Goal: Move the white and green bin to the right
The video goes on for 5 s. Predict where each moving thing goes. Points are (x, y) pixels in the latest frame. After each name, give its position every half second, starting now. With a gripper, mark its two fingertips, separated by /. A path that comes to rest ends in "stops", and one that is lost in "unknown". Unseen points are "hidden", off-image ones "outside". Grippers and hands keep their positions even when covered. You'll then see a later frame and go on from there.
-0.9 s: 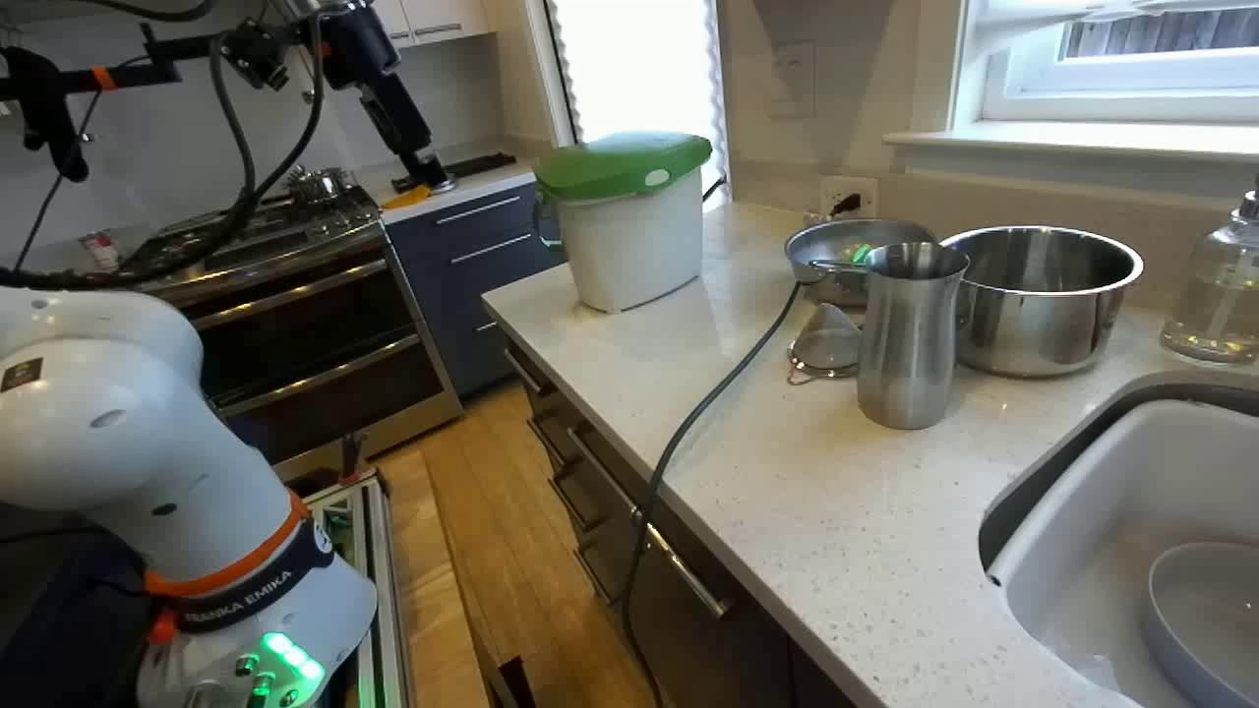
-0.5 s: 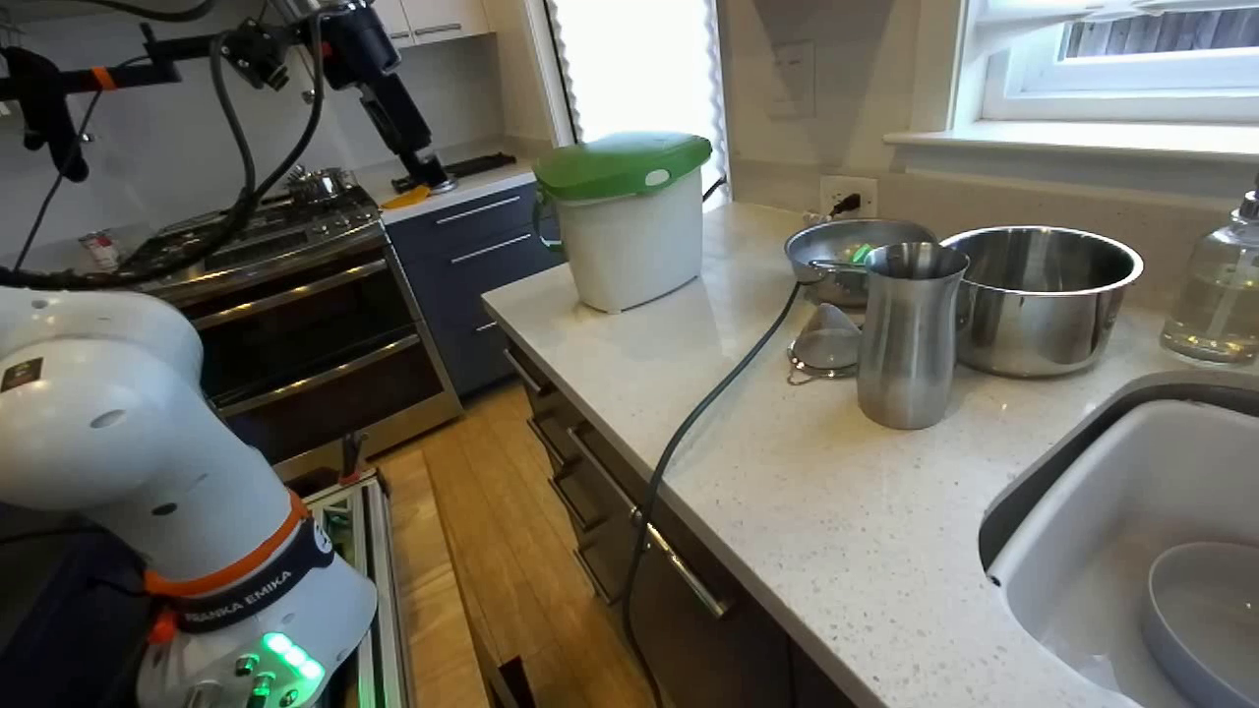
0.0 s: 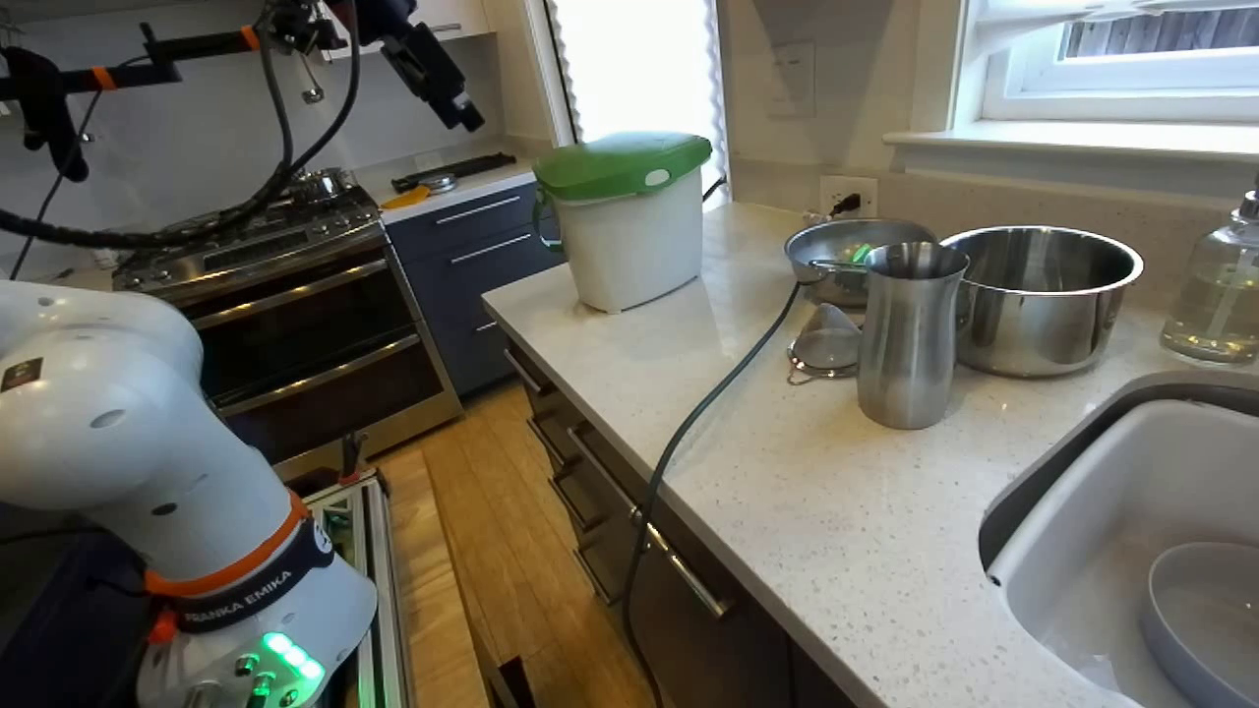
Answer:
gripper: (483, 128)/(462, 126) (518, 95)/(491, 91) (538, 99)/(508, 94) (556, 116)/(526, 111) (576, 129)/(544, 127) (585, 136)/(554, 140) (585, 139)/(555, 147) (584, 141)/(553, 152) (576, 145)/(544, 160) (568, 140)/(534, 162) (566, 145)/(527, 171)

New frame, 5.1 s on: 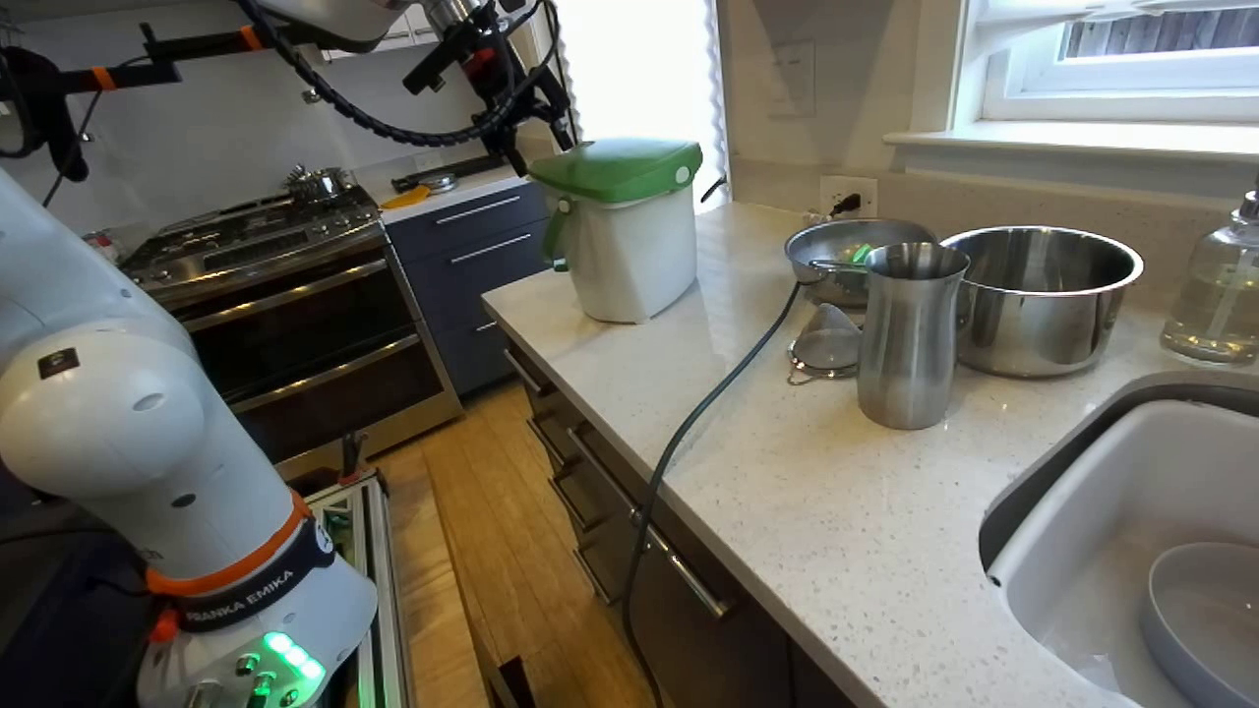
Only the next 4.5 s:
white bin with green lid: (624, 224) (628, 226) (635, 228) (652, 230) (667, 230) (678, 228) (690, 226) stops
gripper: (568, 148)/(528, 174) (584, 148)/(542, 174) (594, 152)/(548, 181) (611, 148)/(561, 179) (628, 149)/(577, 183) (649, 148)/(597, 184) (670, 143)/(617, 181) (678, 141)/(625, 180) (647, 116)/(593, 157) (577, 53)/(537, 82)

